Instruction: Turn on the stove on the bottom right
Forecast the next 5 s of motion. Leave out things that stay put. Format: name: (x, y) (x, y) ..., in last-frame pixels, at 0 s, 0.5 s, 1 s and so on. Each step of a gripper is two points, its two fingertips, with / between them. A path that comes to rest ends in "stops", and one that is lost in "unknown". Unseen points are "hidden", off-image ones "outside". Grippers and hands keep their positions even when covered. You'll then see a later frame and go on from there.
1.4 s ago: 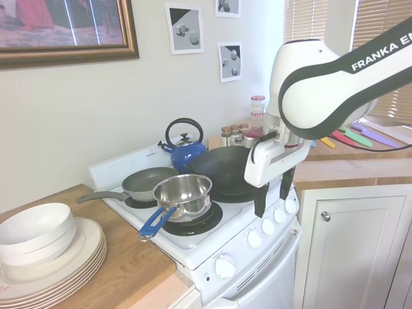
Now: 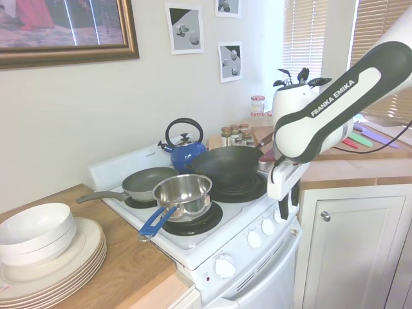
robot gripper: (285, 219)/(295, 205) (293, 210)/(299, 203) (298, 205)/(302, 203) (300, 202)/(304, 199) (296, 203)/(300, 200) (294, 203)/(298, 200) (293, 203)/(296, 200) (292, 202)/(295, 199) (291, 202)/(294, 199) (290, 203)/(293, 199) (289, 205)/(292, 202)

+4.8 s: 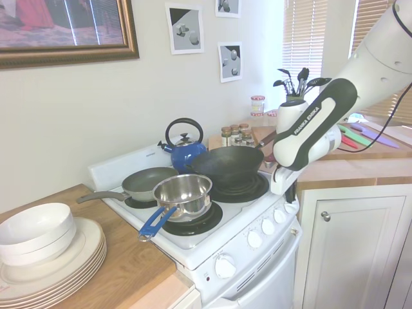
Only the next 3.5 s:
robot gripper: (289, 203)/(293, 200) (288, 208)/(292, 204) (288, 211)/(292, 207) (291, 214)/(294, 210) (292, 215)/(295, 211) (292, 214)/(296, 210) (293, 215)/(299, 209) (295, 216)/(302, 209)

